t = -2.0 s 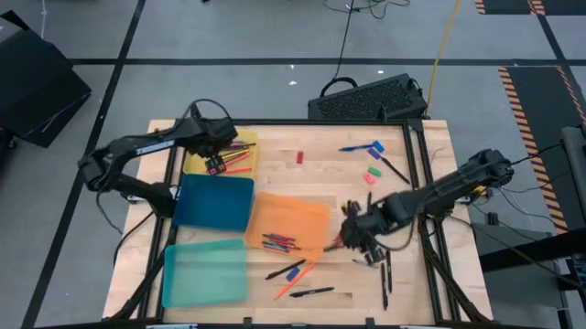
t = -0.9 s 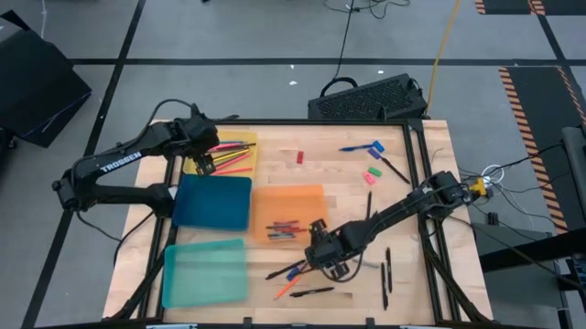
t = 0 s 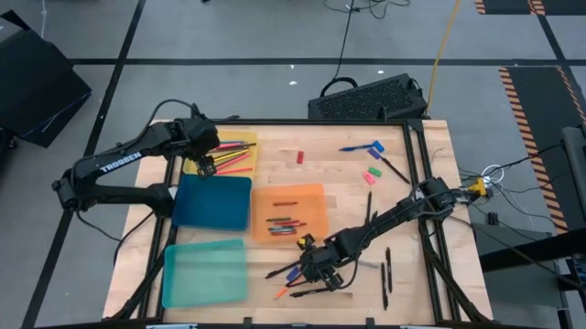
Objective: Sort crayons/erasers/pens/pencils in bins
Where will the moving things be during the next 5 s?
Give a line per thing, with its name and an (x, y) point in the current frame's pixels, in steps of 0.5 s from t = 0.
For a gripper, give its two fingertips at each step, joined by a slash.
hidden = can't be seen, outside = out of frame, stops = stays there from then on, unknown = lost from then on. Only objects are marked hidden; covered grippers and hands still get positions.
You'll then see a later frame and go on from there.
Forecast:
orange pencil: (296, 281) (297, 281) (301, 286) (302, 289) (302, 289) (302, 289) (301, 289) (308, 239) (314, 188) (315, 150) (313, 131)
robot's left gripper: (206, 147)/(211, 158) (208, 150)/(214, 162) (209, 149)/(214, 161) (208, 150)/(213, 162) (207, 151)/(213, 162) (208, 149)/(214, 161) (216, 143)/(222, 154) (216, 128)/(224, 140) (244, 121)/(249, 135) (280, 125)/(282, 145) (312, 117)/(313, 130)
robot's right gripper: (311, 274)/(306, 265) (313, 271)/(313, 271) (312, 279)/(310, 276) (312, 287)/(306, 279) (311, 284)/(308, 279) (310, 282)/(308, 279) (312, 282)/(311, 281) (322, 264)/(322, 263) (319, 195)/(319, 194) (316, 140)/(316, 139) (315, 130)/(315, 129)

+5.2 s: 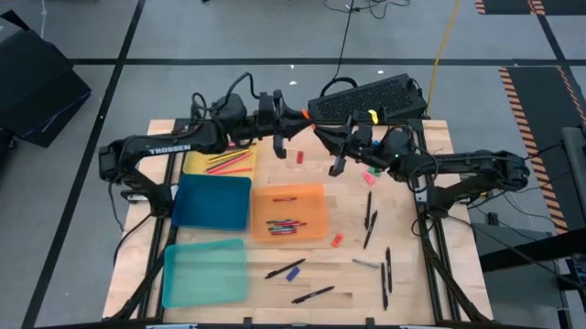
orange plastic bin: (289, 213) (289, 213) (289, 213) (289, 213) (289, 213) (289, 213) (289, 213) (289, 213) (289, 213) (290, 208) (293, 198)
orange pencil: (313, 127) (289, 116) (229, 150) (220, 158) stops
dark red eraser: (300, 157) (300, 157) (300, 157) (300, 157) (300, 157) hidden (281, 160) stops
olive green crayon: (278, 221) (278, 221) (278, 221) (278, 221) (278, 221) (278, 221) (278, 221) (278, 221) (278, 221) (285, 210) (300, 184)
red crayon: (294, 225) (294, 225) (294, 225) (294, 225) (294, 225) (294, 225) (294, 225) (294, 225) (294, 225) (297, 212) (306, 181)
robot's left gripper: (314, 117)/(314, 120) (295, 118)/(295, 119) (223, 148)/(223, 149) (223, 147)/(226, 155) (215, 138)/(222, 151) (220, 135)/(227, 147) (234, 137)/(241, 147) (250, 130)/(257, 139) (226, 136)/(234, 145) stops
robot's right gripper: (314, 129)/(314, 128) (311, 138)/(314, 130) (315, 169)/(319, 159) (294, 156)/(303, 153) (295, 154)/(304, 155) (306, 161)/(310, 161) (298, 142)/(300, 141) (290, 143)/(292, 141) (275, 164)/(281, 153) (282, 164)/(289, 156) (281, 167)/(287, 159)

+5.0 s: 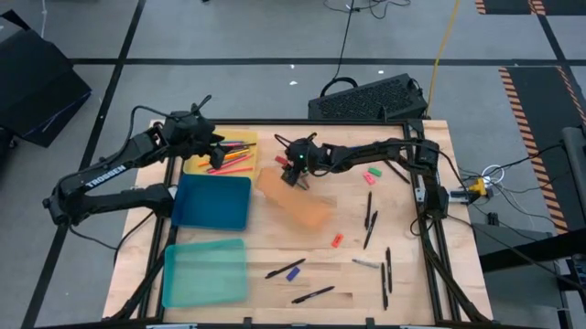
orange plastic bin: (293, 197) (292, 213) (294, 220) (297, 219) (321, 205) (321, 206) (320, 212) stops
orange eraser: (337, 240) (337, 240) (337, 241) (337, 241) (353, 239) stops
reddish brown crayon: hidden (309, 208) hidden hidden (317, 191) (314, 187) (313, 196) (313, 202) stops
red crayon: hidden (302, 221) (298, 228) (290, 240) (326, 221) (325, 204) (322, 200) (322, 204) stops
olive green crayon: (299, 185) (304, 170) (312, 162) (321, 161) (321, 161) (321, 161) hidden (321, 161) (321, 161) (319, 158) hidden
red crayon: (305, 182) (316, 174) (324, 168) (330, 164) stops
robot's left gripper: (225, 139)/(233, 147) (225, 138)/(233, 147) (227, 135)/(235, 143) (227, 132)/(235, 141) (226, 131)/(234, 140) (224, 128)/(233, 137) (222, 125)/(231, 134) (224, 118)/(233, 127) stops
robot's right gripper: (281, 167)/(287, 159) (276, 176)/(281, 167) (285, 231)/(284, 221) (329, 235)/(329, 226) (337, 185)/(339, 175) (316, 156)/(323, 150) (309, 173)/(315, 168) (316, 159)/(322, 154) (318, 159)/(320, 157) (314, 155)/(315, 154) (309, 192)/(309, 190)

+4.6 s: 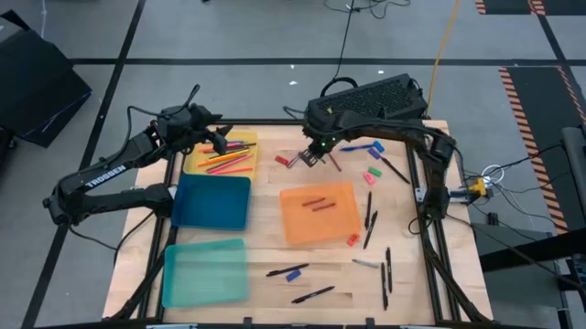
olive green crayon: (319, 157) hidden hidden (319, 198) (319, 197) (319, 198) (319, 198) hidden hidden hidden (319, 198)
red crayon: (334, 162) (334, 162) (334, 162) (334, 162) (334, 162) (334, 162) (332, 161) hidden hidden hidden (316, 228)
robot's left gripper: (222, 116)/(232, 125) (222, 116)/(232, 125) (223, 116)/(233, 125) (223, 116)/(233, 125) (223, 117)/(233, 126) (223, 117)/(233, 126) (223, 117)/(233, 126) (223, 117)/(233, 126) (230, 124)/(239, 135) (241, 141)/(246, 154) (246, 148)/(252, 159)
robot's right gripper: (311, 155)/(312, 154) (314, 203)/(313, 202) (312, 203)/(312, 198) (327, 156)/(335, 151) (332, 163)/(338, 158) (333, 162)/(336, 161) (327, 157)/(328, 157) (313, 198)/(313, 197) (313, 213)/(312, 207) (307, 162)/(307, 152) (310, 154)/(309, 146)

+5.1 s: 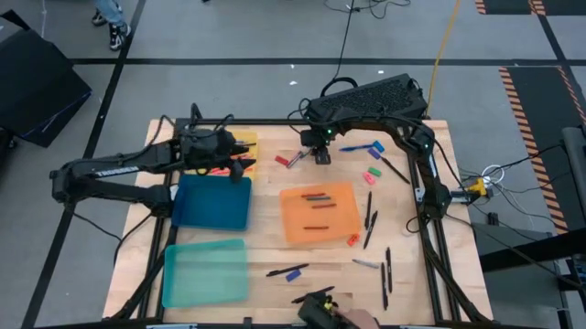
teal crayon: (309, 152) (311, 162) (314, 173) (317, 184) (324, 214) (327, 222) stops
grey crayon: (295, 161) (294, 160) (293, 160) (292, 159) (292, 159) (292, 159) (292, 159) (291, 159) (290, 159) (279, 160) (283, 166)
red crayon: (294, 159) (293, 158) (291, 158) (290, 157) (290, 157) (290, 157) (290, 157) (289, 158) (288, 158) (277, 160) (285, 162)
robot's left gripper: (249, 150)/(256, 160) (263, 150)/(270, 160) (263, 150)/(270, 159) (263, 151)/(271, 159) (279, 149)/(290, 155) (280, 152)/(292, 157) (282, 149)/(293, 154) (278, 154)/(289, 159) (277, 152)/(289, 155) (279, 158)/(283, 159) (283, 157)/(286, 157)
robot's right gripper: (310, 154)/(309, 146) (312, 151)/(311, 149) (312, 150)/(311, 149) (322, 182)/(321, 181) (331, 215)/(329, 208) (335, 201)/(335, 190) stops

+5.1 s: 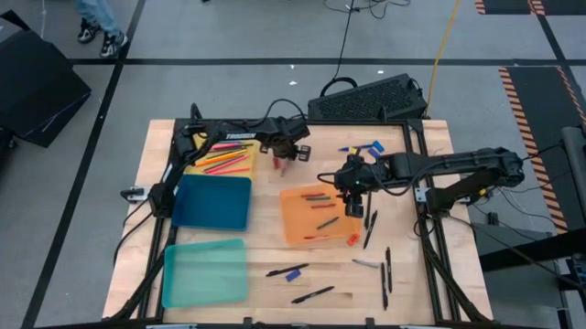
orange plastic bin: (320, 213) (320, 213) (320, 213) (320, 213) (320, 213) (320, 213) (320, 215) (316, 225) (310, 237) stops
reddish brown crayon: (313, 195) (313, 195) (313, 195) (313, 195) (313, 195) hidden (318, 196) (315, 211) (310, 232) stops
red crayon: (323, 207) (323, 207) (323, 207) (323, 207) (323, 207) (323, 207) (324, 207) (322, 222) (317, 244) (314, 250) (313, 252)
olive green crayon: (319, 198) (319, 198) (319, 198) (319, 198) (319, 198) hidden (320, 200) (318, 216) (315, 239) (313, 243) (312, 245)
red crayon: (316, 238) (316, 238) (316, 238) (316, 238) (316, 238) (316, 238) (315, 238) (308, 245) (298, 255) stops
teal crayon: (328, 223) (328, 223) (328, 223) (328, 223) (328, 223) (328, 223) (327, 224) (322, 236) (316, 252) (316, 258) (316, 258)
grey crayon: (285, 166) (297, 172) hidden hidden hidden hidden (310, 223) (305, 230) (297, 240) (293, 247) (292, 249)
red crayon: (287, 162) (313, 175) (323, 178) (330, 181) (331, 182) (331, 182) (331, 182) (331, 182) (331, 182) (330, 181) hidden
robot's left gripper: (287, 155)/(290, 156) (290, 158)/(298, 160) (295, 178)/(301, 181) (295, 174)/(296, 175) (304, 167)/(305, 169) (316, 204)/(317, 206) (308, 218)/(311, 224) (280, 202)/(284, 217) (264, 196)/(270, 210) (257, 178)/(264, 189) (242, 168)/(248, 179)
robot's right gripper: (336, 196)/(337, 185) (336, 193)/(337, 182) (337, 195)/(338, 184) (337, 194)/(338, 184) (344, 183)/(344, 172) (343, 167)/(342, 157) (336, 175)/(335, 165) (332, 197)/(330, 187) (333, 186)/(330, 180) (330, 182)/(330, 181) (309, 226)/(309, 225)

